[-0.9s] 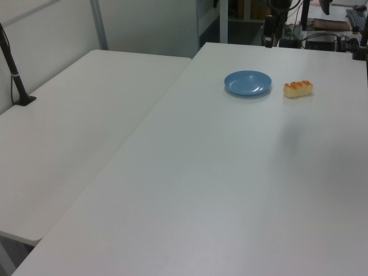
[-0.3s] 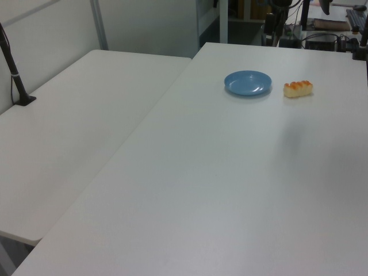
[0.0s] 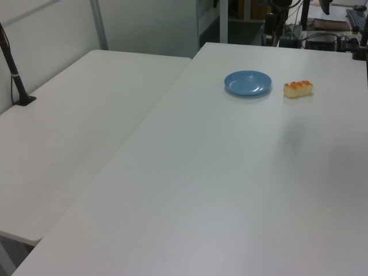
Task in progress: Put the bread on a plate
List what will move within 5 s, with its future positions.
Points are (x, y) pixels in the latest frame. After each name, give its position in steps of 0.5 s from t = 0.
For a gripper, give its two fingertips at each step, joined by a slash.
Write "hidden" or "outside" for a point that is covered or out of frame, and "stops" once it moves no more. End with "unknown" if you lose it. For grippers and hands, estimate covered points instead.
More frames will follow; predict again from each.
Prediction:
golden bread roll: (298, 89) (298, 89) (298, 89) (298, 89) (298, 89) (298, 89) (298, 89) (298, 89) (299, 90) (294, 83) (280, 72)
gripper: (279, 35)/(270, 45) (280, 35)/(270, 44) (280, 35)/(270, 44) (279, 34)/(272, 44) (282, 45)/(278, 55) (281, 64)/(283, 75) (281, 74)/(286, 85) (280, 80)/(286, 91) (288, 85)/(294, 95) (288, 86)/(292, 93) (270, 65)/(272, 72)

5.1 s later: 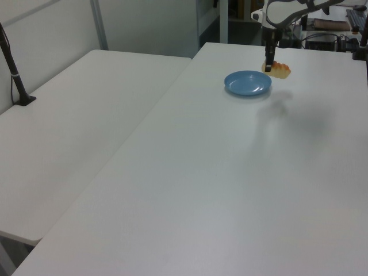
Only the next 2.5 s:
golden bread roll: (276, 70) (261, 75) (255, 74) (248, 78) stops
gripper: (268, 64)/(269, 71) (256, 67)/(251, 74) (253, 61)/(246, 69) (252, 61)/(242, 72) (264, 40)/(255, 49) (279, 24)/(269, 32)

